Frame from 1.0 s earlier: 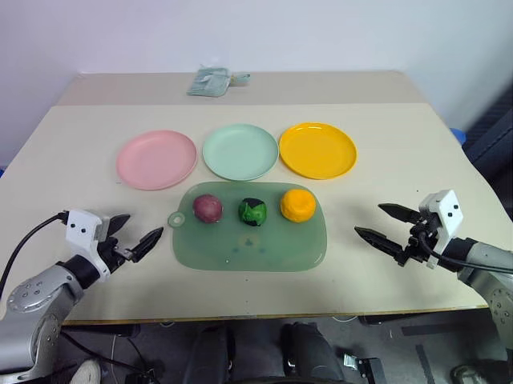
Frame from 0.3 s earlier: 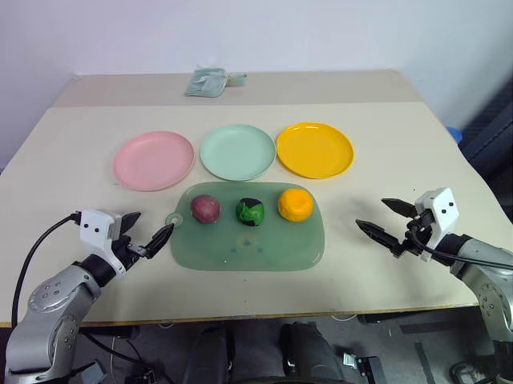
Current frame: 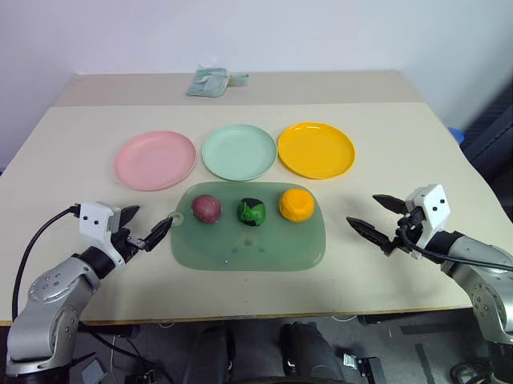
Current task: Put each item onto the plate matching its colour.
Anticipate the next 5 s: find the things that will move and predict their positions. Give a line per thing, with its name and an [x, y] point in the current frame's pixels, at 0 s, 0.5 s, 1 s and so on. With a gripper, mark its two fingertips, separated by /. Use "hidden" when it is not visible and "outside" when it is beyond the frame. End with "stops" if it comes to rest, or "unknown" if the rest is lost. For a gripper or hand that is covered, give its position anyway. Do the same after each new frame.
purple round fruit: [206, 208] [206, 208] [206, 208] [206, 208] [206, 208] [206, 208] [198, 197] [176, 168] [156, 156] [156, 171] [157, 170]
left gripper: [139, 206]/[173, 217] [143, 199]/[176, 212] [160, 198]/[189, 217] [180, 206]/[205, 232] [174, 197]/[203, 217] [183, 193]/[212, 211] [189, 183]/[217, 198] [167, 160]/[193, 166] [143, 151]/[170, 150] [134, 156]/[168, 154] [216, 180]/[238, 208]
right gripper: [372, 196]/[346, 218] [359, 194]/[335, 216] [343, 192]/[320, 218] [326, 196]/[303, 222] [309, 186]/[288, 214] [304, 201]/[286, 233] [303, 205]/[285, 240] [302, 197]/[283, 232] [301, 189]/[281, 223] [302, 188]/[281, 220] [305, 192]/[285, 226]

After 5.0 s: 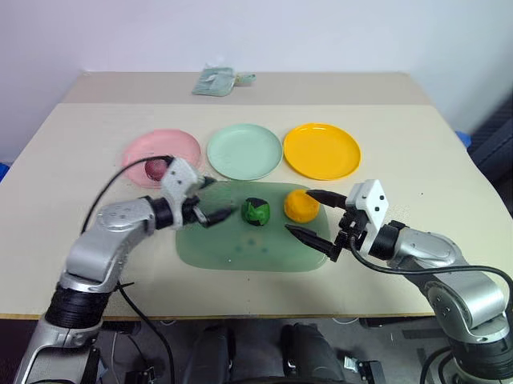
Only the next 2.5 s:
green and black round vegetable: [255, 212] [256, 211] [252, 183] [248, 155] stops
orange citrus fruit: [301, 206] [301, 206] [301, 206] [301, 206] [301, 206] [299, 193]
left gripper: [216, 180]/[238, 208] [248, 200]/[264, 222] [241, 173]/[260, 184] [235, 146]/[256, 146] [221, 185]/[241, 210] [222, 202]/[242, 234]
right gripper: [305, 192]/[285, 226] [317, 204]/[295, 237] [317, 204]/[294, 235] [317, 203]/[293, 233] [314, 195]/[289, 218] [311, 184]/[290, 203]

